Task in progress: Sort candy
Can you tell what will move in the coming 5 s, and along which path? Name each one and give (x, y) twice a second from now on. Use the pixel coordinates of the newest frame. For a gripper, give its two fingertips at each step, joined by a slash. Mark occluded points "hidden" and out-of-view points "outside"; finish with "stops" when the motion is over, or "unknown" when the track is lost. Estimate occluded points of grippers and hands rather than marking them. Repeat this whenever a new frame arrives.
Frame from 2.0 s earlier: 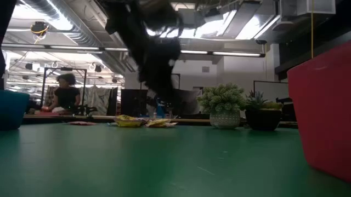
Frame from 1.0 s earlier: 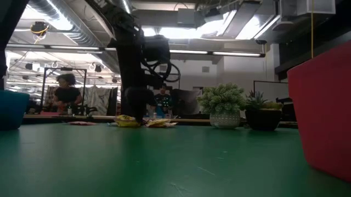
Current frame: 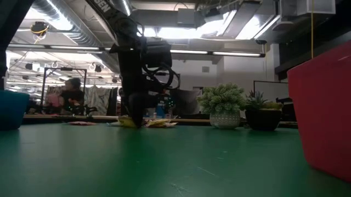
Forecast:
yellow candy bag: (130, 122) (159, 87) hidden hidden hidden hidden (336, 3) hidden hidden hidden hidden
robot's left gripper: (139, 127)/(139, 127) (162, 105)/(162, 105) outside outside outside outside outside outside outside outside outside

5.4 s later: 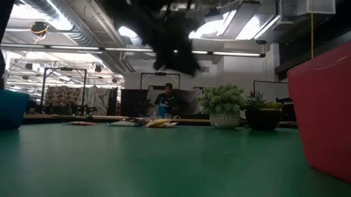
yellow and pink candy packet: (158, 123) (158, 123) (158, 123) (158, 123) (159, 121) (160, 120) (167, 110) (204, 63) (218, 32) (227, 9) (236, 6)
robot's left gripper: (197, 72)/(202, 68) (162, 98)/(167, 99) (157, 116)/(161, 118) (153, 118)/(157, 121) (151, 124)/(155, 126) (152, 128)/(153, 128) (160, 117)/(160, 117) (193, 69)/(193, 69) (209, 10)/(209, 10) outside outside

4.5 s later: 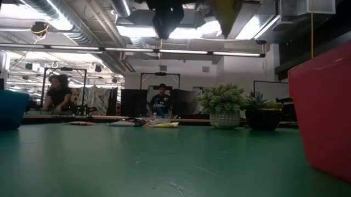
yellow and pink candy packet: (227, 9) (236, 6) hidden hidden hidden hidden hidden hidden hidden hidden hidden
robot's left gripper: outside outside outside outside outside outside (214, 37)/(219, 29) (176, 90)/(180, 89) (153, 104)/(156, 105) (143, 110)/(143, 111) (140, 118)/(141, 121)

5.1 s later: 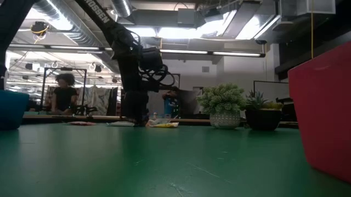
brown candy bar: (137, 121) (138, 120) (142, 110) (109, 67) hidden hidden hidden hidden hidden hidden hidden
robot's left gripper: (141, 118)/(141, 121) (141, 119)/(141, 119) (147, 109)/(147, 109) (127, 63)/(127, 63) (23, 46)/(23, 46) outside outside (11, 50)/(1, 43) (105, 48)/(107, 42) (128, 61)/(129, 59) (127, 96)/(124, 98)

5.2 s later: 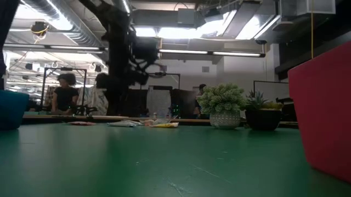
white and teal candy bar: (122, 124) (122, 124) (125, 124) (124, 124) (123, 124) (125, 125) (134, 119) (157, 87) (192, 34) (209, 5) hidden
robot's left gripper: (123, 110)/(118, 113) (122, 119)/(117, 122) (121, 127)/(116, 129) (117, 128)/(115, 129) (117, 128)/(116, 129) (119, 124)/(117, 125) (125, 121)/(124, 119) (146, 104)/(144, 98) (185, 47)/(179, 35) outside outside

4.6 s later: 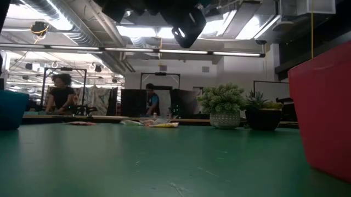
robot's left gripper: outside outside (224, 4)/outside (227, 6)/outside (228, 15)/outside (229, 26)/(230, 10) (198, 44)/(199, 35) (168, 74)/(171, 71) (148, 101)/(154, 99) (144, 120)/(151, 119) (143, 121)/(150, 120)

